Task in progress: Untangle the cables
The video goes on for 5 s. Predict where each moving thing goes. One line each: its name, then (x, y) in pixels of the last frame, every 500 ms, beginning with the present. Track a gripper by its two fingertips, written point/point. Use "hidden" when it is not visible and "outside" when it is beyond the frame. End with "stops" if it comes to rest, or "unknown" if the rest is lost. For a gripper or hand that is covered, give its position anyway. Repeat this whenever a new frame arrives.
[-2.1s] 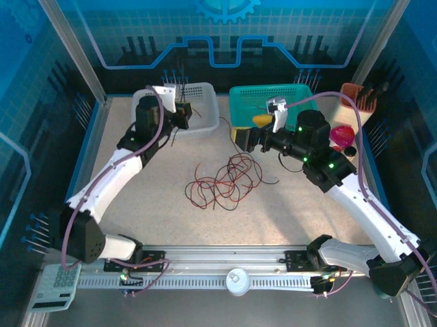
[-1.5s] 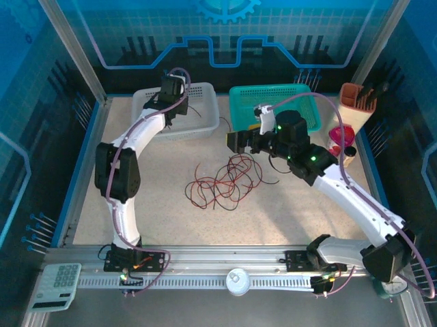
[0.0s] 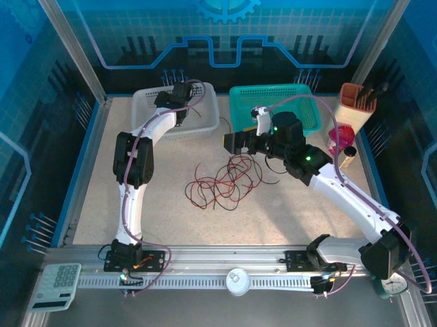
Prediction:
black cable: (208, 190) (208, 190) (208, 190) (208, 190) (208, 190) (208, 190) (208, 190) (208, 190) (208, 190) (210, 180) (213, 169)
robot's left gripper: (161, 100)/(176, 109) (169, 106)/(181, 111) (160, 92)/(175, 87) (173, 94)/(191, 89) (183, 147)/(201, 143) (184, 177)/(198, 176) (194, 180)/(205, 180) (197, 180)/(207, 180) (200, 182)/(204, 182) (208, 166)/(208, 166) (211, 150)/(212, 150)
robot's right gripper: (224, 137)/(244, 132) (223, 137)/(242, 132) (223, 137)/(242, 133) (232, 146)/(247, 144) (243, 161)/(256, 161) (238, 164)/(251, 164) (237, 165)/(250, 165) (240, 164)/(253, 164) (242, 166)/(255, 166) (238, 158)/(251, 158) (233, 151)/(245, 151)

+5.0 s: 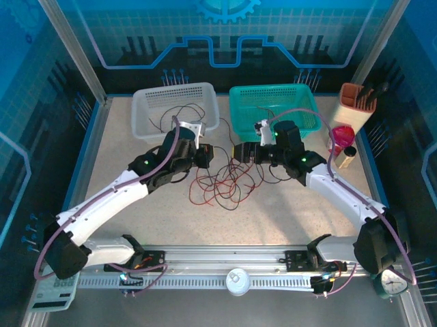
black cable: (213, 169) (216, 157) (202, 121) (190, 103) (183, 111) (181, 117) stops
robot's left gripper: (211, 150)/(212, 150) (214, 138)/(214, 139) (202, 101)/(202, 101) (191, 78)/(191, 78) (186, 86)/(187, 86) (169, 104)/(177, 105) (160, 101)/(176, 100) (169, 121)/(186, 116) (173, 173)/(188, 167) (162, 167)/(178, 158) (159, 163)/(174, 153)
robot's right gripper: (232, 151)/(245, 151) (225, 152)/(236, 151) (225, 147)/(236, 145) (230, 145)/(242, 144) (235, 145)/(247, 144) (237, 147)/(249, 146) (237, 148)/(250, 146) (240, 159)/(254, 158) (230, 186)/(243, 182) (200, 204)/(212, 198) (199, 201)/(208, 198)

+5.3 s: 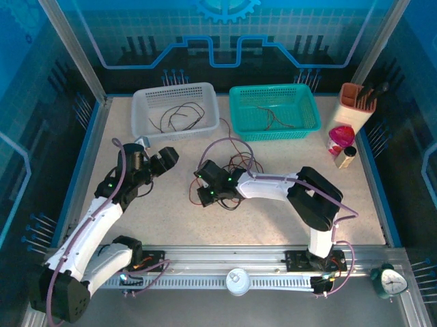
red cable: (223, 185) (216, 154) (220, 109) (229, 110) (262, 97) (267, 106) (271, 113) (273, 117) stops
black cable: (249, 170) (242, 169) (234, 168) stops
black cable: (228, 187) (220, 190) (215, 190) stops
red cable: (235, 164) (226, 169) (220, 170) stops
red cable: (218, 182) (213, 183) (206, 183) stops
robot's left gripper: (159, 163)/(175, 153) (164, 158)/(179, 149) (176, 144)/(191, 138) (185, 134)/(201, 129) (187, 134)/(203, 130) (189, 135)/(206, 131) (192, 137)/(208, 133) (194, 138)/(210, 134) (194, 138)/(211, 134) (185, 147)/(205, 143) (184, 162)/(205, 159)
robot's right gripper: (203, 197)/(203, 197) (194, 131)/(194, 131) (205, 97)/(206, 97) (220, 87)/(220, 86) (243, 75)/(244, 75) (246, 84)/(247, 84) (250, 99)/(251, 99) (247, 113)/(253, 114) (246, 106)/(259, 108) (236, 109)/(249, 109) (245, 159)/(258, 158)

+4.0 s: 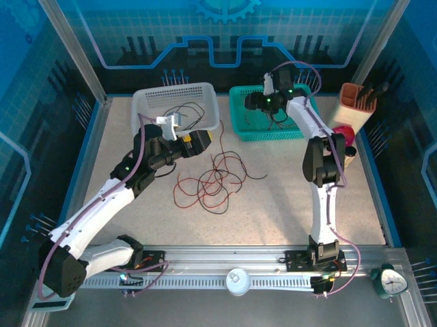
black cable: (234, 168) (234, 168) (234, 168) (234, 168) (234, 168) (234, 167) (235, 160) (234, 147) (231, 137) (228, 128) (225, 121)
black cable: (215, 190) (215, 190) (215, 190) (215, 190) (215, 190) (215, 190) (215, 188) (214, 181) (211, 174) (209, 166) (207, 161)
red cable: (220, 170) (220, 170) (220, 170) (220, 170) (220, 170) (220, 170) (220, 170) (220, 169) (217, 168) (214, 167) (212, 167)
red cable: (206, 183) (206, 183) (206, 183) (206, 183) (206, 183) (206, 183) (207, 182) (209, 180) (212, 178) (215, 177) (217, 176)
robot's left gripper: (194, 138)/(211, 134) (185, 147)/(205, 143) (184, 162)/(205, 159) (187, 164)/(208, 161) (187, 163)/(208, 160) (187, 163)/(208, 160) (187, 162)/(209, 160) (189, 153)/(211, 152) (196, 130)/(217, 131) (204, 118)/(224, 121) (218, 120)/(227, 122)
robot's right gripper: (246, 105)/(259, 108) (236, 110)/(249, 110) (245, 159)/(258, 158) (244, 164)/(251, 163) (241, 167)/(246, 166) (244, 167)/(244, 167) (244, 156)/(244, 156) (238, 130)/(238, 130) (232, 110)/(232, 110) (228, 98)/(229, 98) (230, 90)/(230, 89)

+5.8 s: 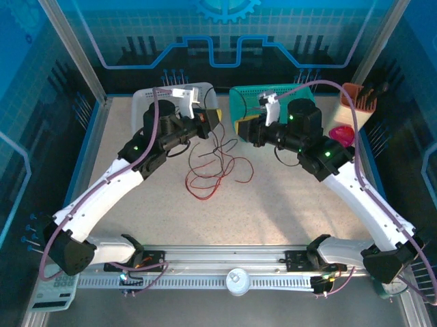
black cable: (225, 120) (221, 117) (221, 112) (218, 110) (193, 94) (192, 103) (189, 111) (188, 115) (187, 117) stops
black cable: (207, 159) (206, 158) (206, 167) (217, 193) stops
robot's left gripper: (220, 111)/(220, 112) (218, 99)/(219, 99) (218, 94)/(218, 94) (216, 89)/(216, 89) (182, 79)/(182, 78) (167, 80)/(167, 81) (169, 95)/(174, 97) (168, 99)/(186, 101) (169, 98)/(191, 96) (189, 140)/(210, 140) (211, 176)/(230, 187)
robot's right gripper: (236, 123)/(241, 121) (238, 146)/(251, 141) (228, 156)/(240, 149) (218, 157)/(229, 151) (225, 159)/(237, 153) (234, 165)/(246, 159) (239, 167)/(252, 161) (240, 168)/(253, 163) (243, 188)/(258, 186) (241, 202)/(256, 201) (266, 181)/(282, 185)

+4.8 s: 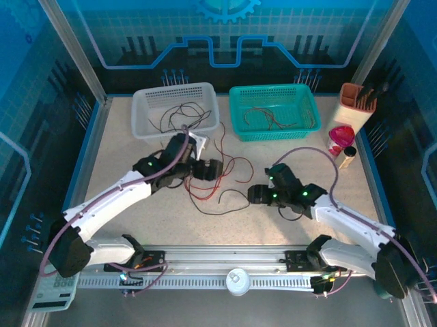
black cable: (217, 193) (217, 193) (217, 193) (217, 193) (216, 193) (219, 176) (225, 155) (232, 134) (232, 118) (209, 95) (179, 72)
robot's left gripper: (199, 160)/(220, 166) (228, 194)/(242, 207) (241, 202)/(250, 213) (239, 206)/(245, 214) (240, 205)/(240, 206) (244, 179)/(244, 180) (239, 135)/(239, 135) (237, 107)/(237, 108) (239, 92)/(239, 92) (205, 58)/(205, 58) (168, 33)/(169, 33)
robot's right gripper: (250, 195)/(266, 196) (275, 175)/(290, 181) (276, 174)/(290, 179) (274, 172)/(289, 178) (274, 171)/(288, 176) (271, 169)/(285, 174) (250, 173)/(263, 173) (235, 169)/(248, 166) (228, 160)/(242, 156) (226, 154)/(239, 150) (230, 156)/(244, 152)

